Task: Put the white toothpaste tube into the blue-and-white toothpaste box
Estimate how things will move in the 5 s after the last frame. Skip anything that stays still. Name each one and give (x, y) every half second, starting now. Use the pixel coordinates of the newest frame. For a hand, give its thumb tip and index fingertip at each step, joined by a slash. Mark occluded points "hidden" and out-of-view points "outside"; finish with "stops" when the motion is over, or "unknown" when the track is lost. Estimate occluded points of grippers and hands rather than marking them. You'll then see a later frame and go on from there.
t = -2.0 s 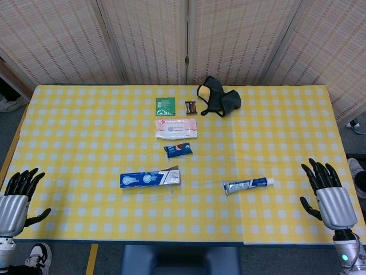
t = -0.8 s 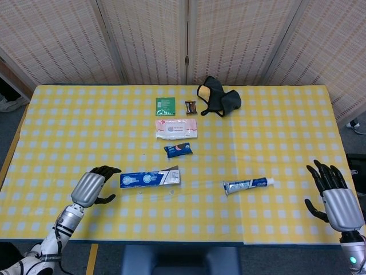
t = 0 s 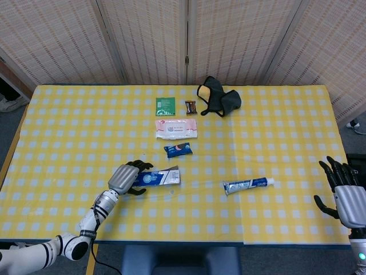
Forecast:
blue-and-white toothpaste box: (150, 178) (150, 178) (151, 178) (149, 181) (144, 182) (138, 180) (130, 177) (126, 175) (123, 175) (124, 175) (139, 181)
toothpaste tube: (248, 184) (248, 184) (248, 184) (248, 184) (248, 184) (248, 184) (248, 184) (247, 184) (250, 179) (256, 168) (263, 158)
left robot hand: (146, 190)/(153, 166) (148, 188)/(154, 167) (148, 188)/(152, 170) (146, 191)/(149, 173) (141, 193)/(144, 174) (136, 192)/(137, 172) (128, 188)/(128, 169) (123, 187)/(123, 168) (121, 186)/(120, 167) (124, 186)/(121, 166) (139, 194)/(135, 173)
right robot hand: (315, 196)/(320, 162) (319, 195)/(325, 160) (317, 195)/(322, 160) (292, 194)/(286, 161) (269, 190)/(259, 166) (250, 193)/(241, 173) (238, 193)/(230, 179) (234, 191)/(228, 180) (237, 183)/(233, 171) (248, 170)/(248, 158) (269, 159)/(270, 143)

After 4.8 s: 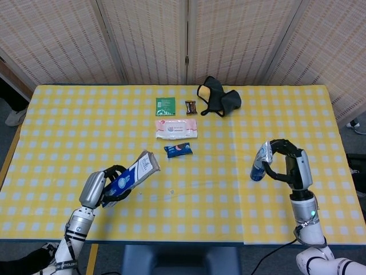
blue-and-white toothpaste box: (130, 179) (152, 186) (166, 184) (173, 183) (176, 179) (176, 174) (173, 169) (171, 166) (171, 167) (168, 166) (161, 160)
toothpaste tube: (261, 162) (267, 151) (248, 142) (233, 139) (222, 140) (212, 141) (203, 143) (194, 147) (185, 151) (177, 157) hidden
left robot hand: (130, 191)/(126, 171) (153, 198)/(149, 176) (167, 196)/(163, 174) (173, 196)/(171, 173) (176, 192)/(173, 169) (176, 187)/(172, 165) (173, 182)/(168, 160) (171, 180)/(165, 157) (171, 181)/(165, 158) (167, 179)/(161, 156) (159, 173)/(152, 151)
right robot hand: (264, 163)/(268, 146) (277, 152)/(273, 137) (260, 140)/(257, 125) (245, 135)/(242, 119) (233, 134)/(231, 118) (222, 135)/(223, 118) (214, 138)/(215, 121) (206, 142)/(208, 125) (199, 146)/(200, 123) (198, 155)/(196, 122) (203, 157)/(200, 123)

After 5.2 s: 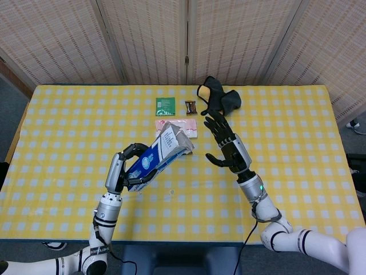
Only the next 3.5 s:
blue-and-white toothpaste box: (158, 157) (152, 158) (143, 173) (141, 191) (132, 198) (132, 203) stops
left robot hand: (156, 170)/(149, 148) (149, 170)/(142, 149) (142, 185)/(137, 164) (139, 203)/(137, 182) (131, 208)/(130, 189) (130, 212)/(133, 192) (131, 212)/(136, 185) (126, 210)/(131, 176)
right robot hand: (206, 155)/(204, 122) (228, 155)/(233, 121) (263, 173)/(270, 132) (290, 185)/(297, 146) (308, 192)/(317, 153) stops

